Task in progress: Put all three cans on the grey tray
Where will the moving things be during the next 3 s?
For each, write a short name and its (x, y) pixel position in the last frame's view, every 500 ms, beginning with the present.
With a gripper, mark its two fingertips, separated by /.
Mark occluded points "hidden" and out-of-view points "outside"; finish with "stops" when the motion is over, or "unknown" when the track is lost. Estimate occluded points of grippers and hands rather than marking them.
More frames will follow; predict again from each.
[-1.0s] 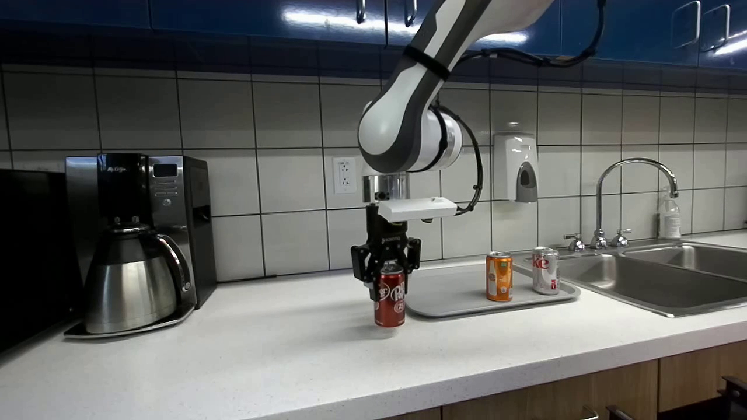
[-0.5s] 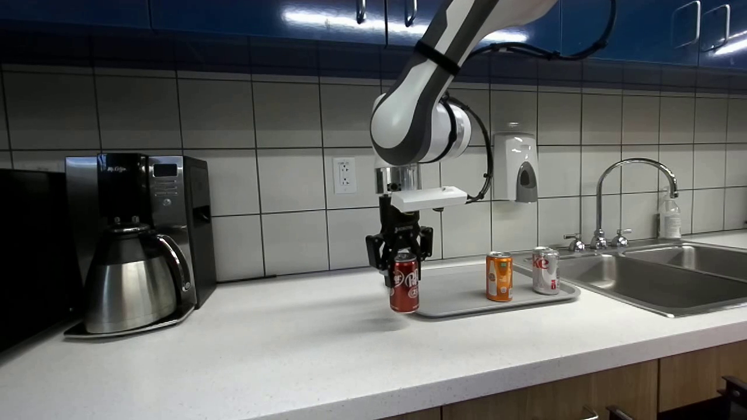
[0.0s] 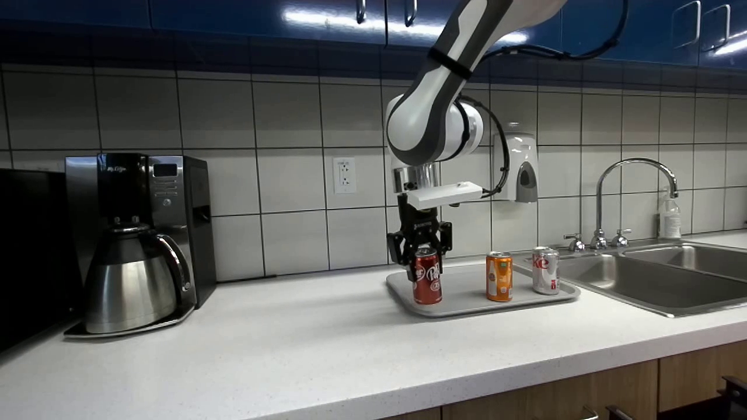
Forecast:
red Dr Pepper can: (426, 276) (432, 279) (439, 282) (445, 285) stops
gripper: (437, 273)/(414, 281) (452, 270)/(429, 278) (457, 278)/(433, 285) (459, 278)/(429, 286) (461, 273)/(426, 282) (457, 260)/(422, 268) (450, 238)/(416, 247)

